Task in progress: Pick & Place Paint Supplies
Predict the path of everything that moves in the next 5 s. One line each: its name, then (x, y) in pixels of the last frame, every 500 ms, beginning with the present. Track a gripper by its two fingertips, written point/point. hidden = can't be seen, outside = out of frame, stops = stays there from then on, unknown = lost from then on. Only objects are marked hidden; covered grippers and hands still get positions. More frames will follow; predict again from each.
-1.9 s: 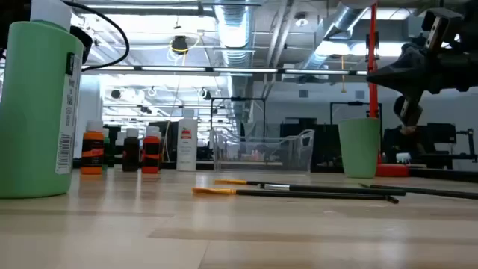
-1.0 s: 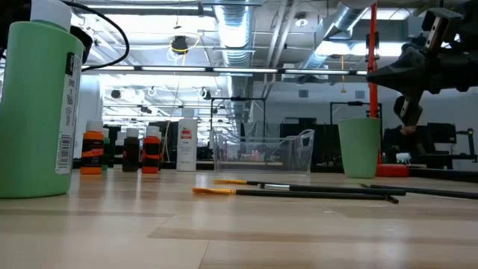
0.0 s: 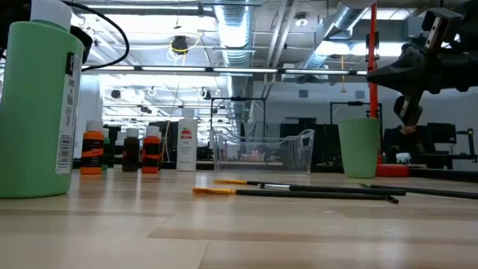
black paintbrush: (429, 191) (429, 191) (429, 191) (429, 191) (429, 191) (429, 191) (429, 191) (429, 191) (428, 171) (427, 121) (426, 91)
robot's right gripper: (366, 81)/(366, 81) (366, 80)/(366, 80) (371, 40)/(371, 40) outside (459, 47)/(459, 48) outside outside outside outside outside (470, 33)/(470, 33)

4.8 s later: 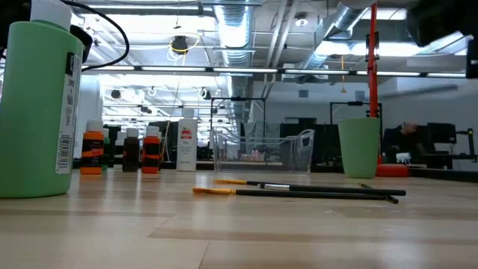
black paintbrush: (426, 91) hidden hidden hidden hidden hidden hidden (351, 10) (355, 38) (359, 65) (361, 87)
robot's right gripper: outside outside outside outside outside outside outside outside (354, 2)/(354, 2) (356, 35)/(356, 35) (355, 56)/(355, 56)

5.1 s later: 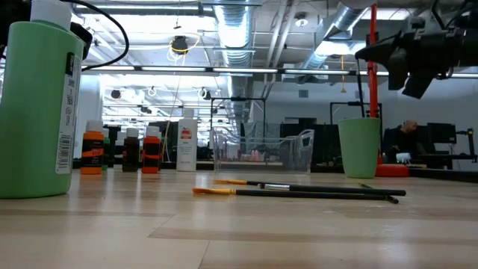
black paintbrush: (361, 90) (358, 103) (357, 108) (358, 133) (358, 145) (358, 145) (358, 145) (358, 145) hidden hidden hidden
thin paintbrush with gold ferrule: (378, 192) (378, 192) (378, 192) (378, 192) (378, 192) (378, 192) (378, 192) (378, 192) (378, 192) (378, 192) (401, 193)
robot's right gripper: (355, 58)/(355, 58) (350, 74)/(350, 74) (349, 81)/(349, 81) (351, 81)/(349, 83) (345, 44)/(343, 48) outside (356, 84)/(357, 85) (378, 140)/(379, 141) (344, 171)/(369, 174) (354, 193)/(374, 193) (366, 193)/(367, 193)

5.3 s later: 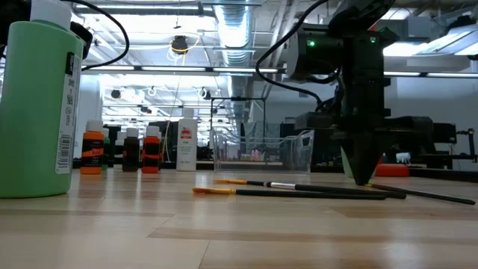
thin paintbrush with gold ferrule: (418, 194) (366, 151) (340, 93) (341, 79) (341, 69) (350, 71) (360, 99) (363, 115) (354, 137) stops
robot's right gripper: (362, 188)/(362, 188) (337, 137)/(337, 137) (323, 76)/(323, 76) (334, 58)/(334, 58) (335, 44)/(335, 44) (347, 38)/(347, 38) (358, 73)/(358, 73) (360, 88)/(360, 88) (355, 86)/(363, 89) (330, 51)/(339, 53) (281, 60)/(291, 67)

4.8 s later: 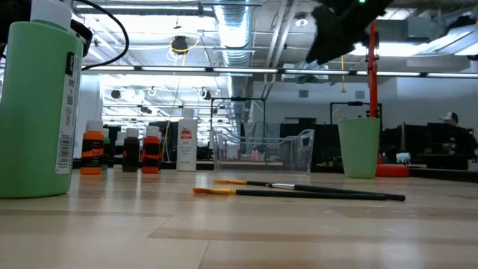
orange fan paintbrush: (273, 185) (273, 185) (273, 185) (273, 185) (277, 162) (285, 105) (293, 47) (321, 42) (355, 72) (358, 100) (352, 131)
black paintbrush with silver ferrule: (335, 191) (335, 191) (335, 191) (335, 191) (332, 192) (325, 193) (318, 194) stops
flat paintbrush with orange bristles: (290, 194) (290, 194) (290, 194) (290, 194) (292, 195) (298, 196) (305, 197) stops
robot's right gripper: (305, 62)/(315, 64) (247, 71)/(260, 81) (219, 137)/(236, 143) (218, 184)/(236, 183) (234, 185)/(236, 185) (236, 151)/(236, 151) (251, 24)/(251, 24) (318, 10)/(318, 10) (346, 41)/(346, 41) (351, 70)/(351, 70) (350, 78)/(353, 80)

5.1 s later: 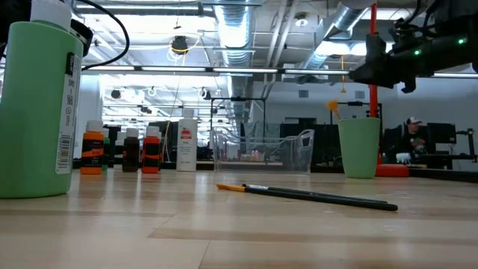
robot's right gripper: (349, 77)/(354, 80) (330, 55)/(338, 60) (284, 76)/(295, 83) (238, 126)/(252, 133) (244, 172)/(261, 176) (242, 171)/(257, 173) (250, 184)/(265, 184) (245, 168)/(261, 171) (241, 168)/(255, 170) (249, 185)/(263, 185) (261, 191)/(266, 190)

